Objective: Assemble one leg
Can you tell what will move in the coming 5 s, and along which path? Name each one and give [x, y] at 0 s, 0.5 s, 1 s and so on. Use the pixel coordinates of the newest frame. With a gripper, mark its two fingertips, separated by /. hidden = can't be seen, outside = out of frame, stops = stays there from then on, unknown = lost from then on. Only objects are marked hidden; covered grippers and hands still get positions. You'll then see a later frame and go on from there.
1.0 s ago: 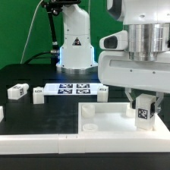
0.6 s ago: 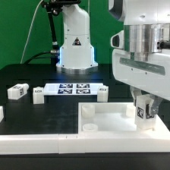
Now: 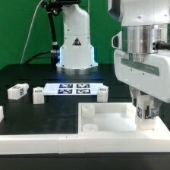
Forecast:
gripper: [139, 107]/[152, 114] [132, 107]/[162, 113] [131, 109]/[164, 110] [133, 110]/[157, 109] [138, 110]/[152, 110] [139, 109]/[153, 111] [142, 108]/[151, 112] [143, 108]/[151, 114] [136, 106]/[161, 115] [132, 108]/[165, 112] [130, 111]/[161, 109]

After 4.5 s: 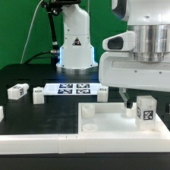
gripper: [132, 108]/[165, 112] [130, 111]/[161, 109] [137, 111]/[151, 110] [137, 110]/[152, 111] [140, 109]/[153, 112] [144, 108]/[151, 113] [138, 106]/[156, 115] [132, 108]/[163, 113] [130, 110]/[163, 111] [129, 111]/[158, 110] [137, 111]/[151, 110]

